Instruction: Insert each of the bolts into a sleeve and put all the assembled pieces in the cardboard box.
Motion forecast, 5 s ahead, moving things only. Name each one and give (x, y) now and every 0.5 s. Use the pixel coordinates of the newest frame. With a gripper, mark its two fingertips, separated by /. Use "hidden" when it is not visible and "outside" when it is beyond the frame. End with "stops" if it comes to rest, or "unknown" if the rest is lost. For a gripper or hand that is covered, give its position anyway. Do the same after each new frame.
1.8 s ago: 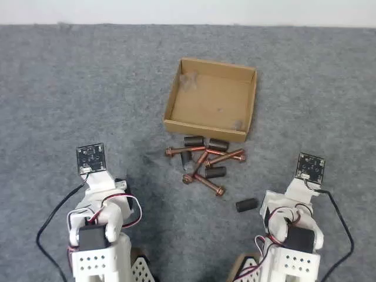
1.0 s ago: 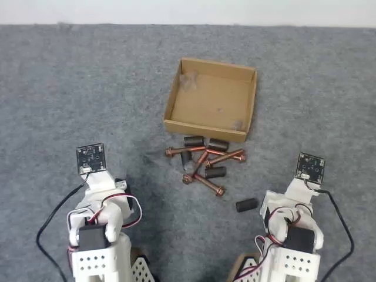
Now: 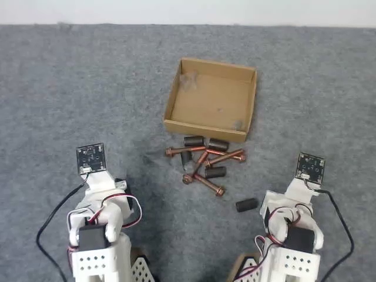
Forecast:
left gripper: (115, 183)/(118, 182) (111, 169)/(114, 168) (107, 157)/(111, 157) stops
right gripper: (271, 209)/(275, 210) (277, 204)/(280, 205) (283, 189)/(287, 190) (277, 184)/(281, 182) (266, 192)/(270, 186) (260, 198)/(263, 189) (254, 205)/(255, 192) (249, 211)/(249, 193) (248, 212)/(247, 193) (248, 211)/(246, 197) (248, 209)/(246, 198)

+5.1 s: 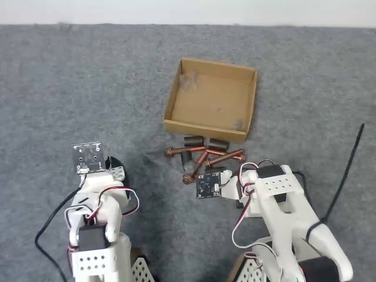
left gripper: (107, 157)/(111, 157) (107, 157)/(111, 157) (107, 157)/(111, 157) (97, 147)/(102, 146) (104, 133)/(109, 132) (158, 154)/(169, 155) (179, 165)/(194, 167) (183, 165)/(198, 168) (184, 164)/(199, 168) (180, 161)/(196, 167) (183, 161)/(199, 166)
right gripper: (248, 208)/(246, 197) (260, 183)/(270, 178) (278, 175)/(289, 174) stops

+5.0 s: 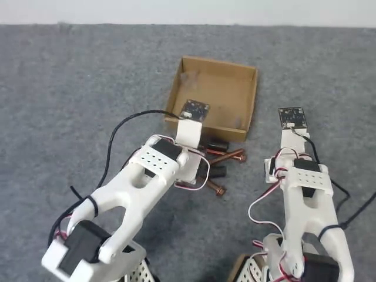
copper flange bolt: hidden (189, 171) (191, 171) (192, 171) (193, 171) hidden (116, 149) hidden hidden hidden hidden
left gripper: (183, 161)/(199, 166) (182, 162)/(197, 164) (186, 162)/(198, 164) (189, 162)/(198, 164) (183, 160)/(191, 162) (165, 154)/(172, 155) (127, 153)/(131, 149) (116, 152)/(120, 147) (117, 149)/(122, 145) (120, 144)/(126, 142) (125, 139)/(131, 138)

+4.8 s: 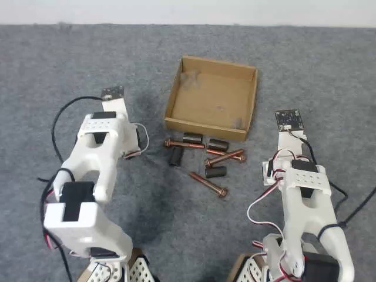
left gripper: (122, 142)/(128, 140) (130, 136)/(137, 136) (138, 130)/(145, 132) (126, 128)/(132, 133) (128, 130)/(134, 137) (131, 127)/(139, 137) (132, 122)/(141, 134) (131, 121)/(140, 136) (125, 135)/(129, 155) (124, 137)/(126, 156) (124, 138)/(125, 153)

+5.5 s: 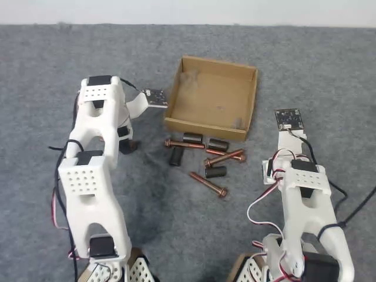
copper flange bolt: (119, 142) hidden (137, 146) (133, 148) (133, 143) (133, 143) (134, 144) (133, 144) stops
left gripper: (125, 140)/(125, 150) (135, 135)/(140, 141) (133, 138)/(140, 139) (129, 140)/(136, 140) (129, 139)/(136, 138) (129, 138)/(136, 138) (129, 137)/(138, 136) (128, 138)/(136, 136) stops

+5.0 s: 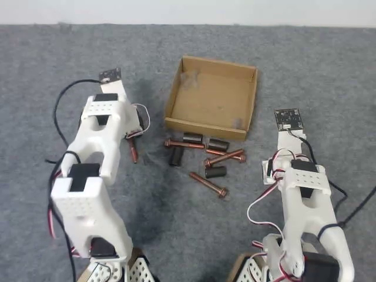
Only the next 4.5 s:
black metal sleeve: hidden hidden hidden hidden (260, 110) (225, 101) (201, 107) (189, 143) (177, 159) (177, 159)
copper flange bolt: (131, 145) (131, 146) (123, 166) (117, 173) (114, 173) (114, 173) (113, 171) (114, 171) (114, 171) (123, 160)
left gripper: (126, 139)/(135, 137) (126, 138)/(134, 137) (118, 157)/(125, 156) (111, 163)/(119, 162) (108, 164)/(116, 163) (108, 164)/(115, 162) (107, 163)/(115, 161) (108, 162)/(115, 160) (109, 162)/(116, 160) (119, 151)/(126, 150)
right gripper: (277, 175)/(288, 174) (277, 175)/(288, 174) (280, 171)/(290, 171) (276, 142)/(287, 142) (254, 113)/(266, 112) (219, 104)/(231, 101) (195, 109)/(208, 105) (182, 145)/(195, 140) (171, 163)/(183, 155) (171, 163)/(183, 155)

